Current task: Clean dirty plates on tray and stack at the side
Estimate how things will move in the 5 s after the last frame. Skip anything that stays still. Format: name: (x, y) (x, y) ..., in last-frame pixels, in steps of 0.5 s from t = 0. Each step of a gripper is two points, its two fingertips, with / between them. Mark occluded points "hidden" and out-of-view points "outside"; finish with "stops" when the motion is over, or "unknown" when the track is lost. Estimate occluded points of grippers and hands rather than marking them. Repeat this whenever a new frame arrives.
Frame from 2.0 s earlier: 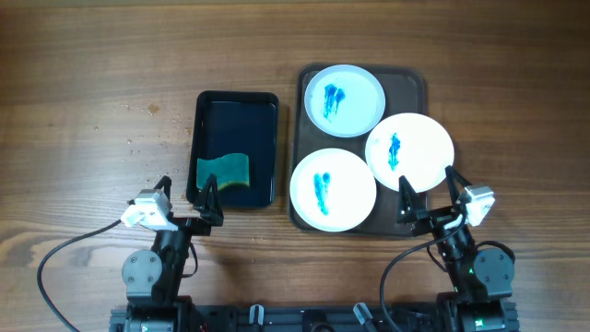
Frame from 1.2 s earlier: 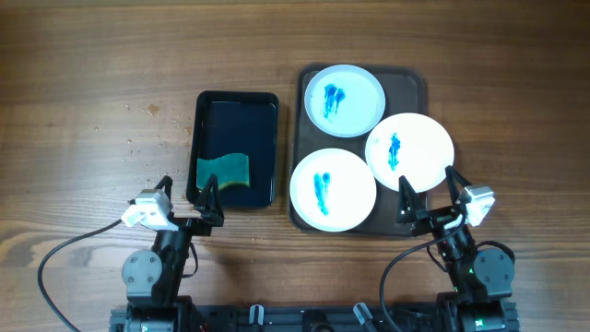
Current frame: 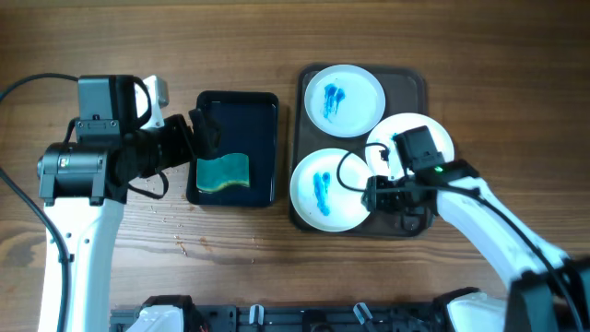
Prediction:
green and yellow sponge: (224, 172) (225, 172) (224, 172) (271, 153) (332, 172) (335, 183) (319, 184) (357, 178) (355, 170) (354, 169) (341, 184)
white plate: (333, 189) (335, 186) (336, 184) (336, 184) (335, 183) (333, 182) (333, 179) (338, 177) (338, 179) (337, 182) (336, 188)
pinkish white plate: (409, 152) (413, 150) (415, 149) (415, 149) (415, 149) (415, 149) (416, 149) (422, 146) stops
robot's left gripper: (174, 146)/(219, 129) (203, 168)/(233, 158) (222, 169)/(222, 169) (289, 141)/(289, 141) (315, 162)/(316, 162) (347, 188)/(347, 188) (300, 174)/(300, 174) (363, 182)/(363, 182) (303, 165)/(303, 165) (364, 168)/(364, 168) (338, 193)/(339, 193)
robot's right gripper: (364, 200)/(385, 202) (376, 191)/(376, 191) stops

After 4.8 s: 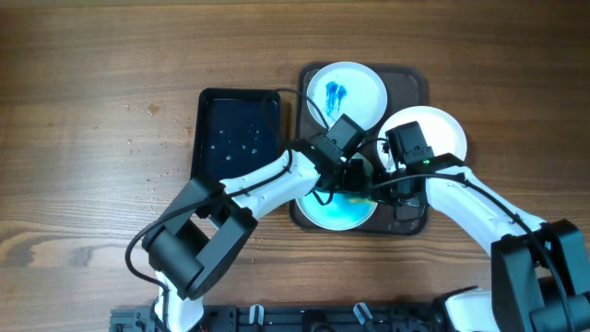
green and yellow sponge: (357, 185) (317, 183) (253, 147) (240, 162) (235, 169) stops
white plate: (337, 189) (333, 188) (332, 187) (334, 182) (310, 155) (271, 116) (264, 104) (257, 92) (258, 92) (258, 92) (358, 86)
robot's left gripper: (356, 185)/(356, 185) (300, 184)/(300, 184) (241, 142)/(242, 142) (208, 175)/(247, 160) (158, 154)/(200, 128) (145, 160)/(187, 132) stops
robot's right gripper: (377, 192)/(377, 192) (373, 193)/(373, 193) (373, 193)/(373, 193) (374, 193)/(374, 194) (371, 138)/(372, 138) (304, 105)/(305, 105) (285, 89)/(285, 89) (286, 86)/(286, 86) (286, 86)/(286, 86) (286, 86)/(286, 86) (284, 113)/(284, 112)

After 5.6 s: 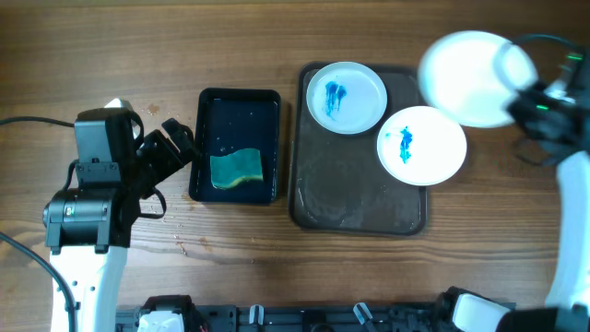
green and yellow sponge: (236, 169) (236, 169) (236, 169) (236, 169) (236, 169) (237, 168) (237, 168) (238, 167) (242, 165) (247, 157) (295, 158)
white plate: (478, 78) (509, 155) (484, 158) stops
pinkish white plate: (422, 146) (422, 146) (422, 146) (422, 146) (419, 140) (396, 153) (373, 167) (350, 180) (350, 180) (350, 180) (346, 177)
robot's left gripper: (146, 160)/(188, 133) (146, 160)/(188, 133) (146, 160)/(188, 133) (146, 160)/(188, 133) (146, 160)/(188, 133) (146, 160)/(188, 132) (214, 167)/(244, 158) (235, 166)/(236, 166) (228, 163)/(247, 158) (231, 169)/(231, 169) (292, 145)/(292, 145)
robot's right gripper: (528, 111)/(528, 111) (528, 191)/(528, 191) (496, 139)/(516, 157) (453, 150)/(461, 153) (462, 152)/(462, 152) (387, 178)/(397, 180) (388, 162)/(403, 163) (389, 174)/(402, 175) (390, 178)/(402, 179) (387, 183)/(403, 187) (383, 179)/(383, 179)

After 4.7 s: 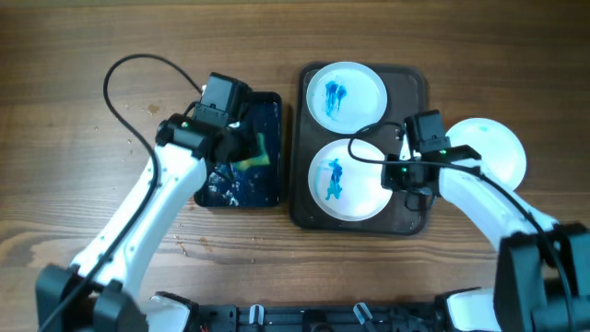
green and yellow sponge: (249, 153) (325, 161) (340, 171) (342, 184) (343, 196) (311, 173) (354, 169) (335, 181) (324, 175) (335, 157) (352, 170)
pinkish white plate: (350, 180) (344, 175) (341, 174) (340, 177) (338, 180) (336, 174) (337, 173) (338, 176) (339, 174) (339, 170) (338, 177)
robot's left gripper: (246, 143)/(246, 143) (326, 154)/(326, 154) (336, 163)/(337, 163) (320, 156)/(320, 156) (341, 191)/(341, 191) (304, 165)/(304, 165) (354, 160)/(354, 160) (349, 194)/(349, 194) (306, 170)/(306, 170) (336, 140)/(336, 140) (366, 171)/(366, 171)
robot's right gripper: (385, 178)/(393, 179) (383, 179)/(383, 179) (381, 180)/(381, 180) (376, 184)/(376, 184) stops

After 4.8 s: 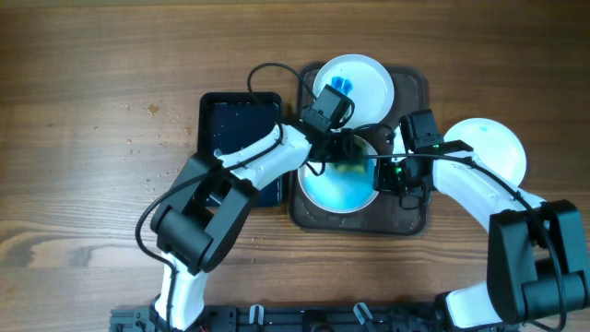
green and yellow sponge: (350, 160) (355, 185) (309, 170) (279, 170) (250, 170) (232, 170) stops
pinkish white plate: (338, 172) (337, 183) (336, 183) (332, 164) (327, 146) (289, 124) (266, 110) (265, 101) (265, 98) (291, 110) (493, 119)
robot's left gripper: (350, 153)/(350, 153) (350, 181)/(350, 181) (303, 162)/(303, 162) (221, 167)/(236, 162) (185, 145)/(231, 128) (163, 140)/(209, 118) stops
robot's right gripper: (378, 185)/(378, 185) (377, 186)/(377, 186) (377, 186)/(377, 186) (377, 186)/(377, 186) (389, 173)/(390, 173) (324, 107)/(325, 107) (300, 92)/(300, 92) (294, 88)/(294, 88) (295, 87)/(295, 87) (336, 101)/(337, 100) (528, 153)/(529, 153)

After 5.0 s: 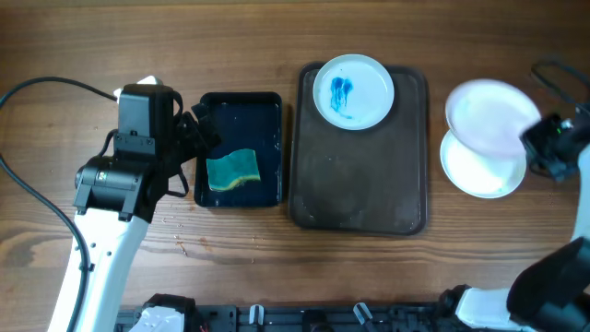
green and yellow sponge: (232, 170) (232, 170) (232, 170) (232, 170) (232, 170) (232, 170) (234, 171) (236, 173) (236, 173) (252, 166) (300, 135)
pinkish white plate: (493, 119) (484, 156) stops
pale blue plate: (353, 91) (353, 91) (353, 91) (354, 97) (355, 126) (356, 155) (357, 172) (357, 172) (357, 172) (355, 173) (350, 175)
robot's left gripper: (163, 140)/(209, 118) (163, 140)/(209, 118) (162, 140)/(209, 118) (162, 140)/(209, 118) (162, 140)/(209, 118) (179, 150)/(224, 130) (223, 166)/(249, 161) (228, 174)/(247, 171) (234, 177)/(237, 176) (229, 163)/(229, 163) (283, 134)/(283, 134)
robot's right gripper: (528, 153)/(529, 153) (503, 155)/(515, 170) (398, 89)/(418, 90) (388, 95)/(388, 95) (415, 119)/(415, 119) (391, 173)/(403, 175) (394, 173)/(407, 174) (395, 175)/(405, 176) (396, 176)/(405, 177) (393, 173)/(411, 177) (388, 178)/(389, 179)

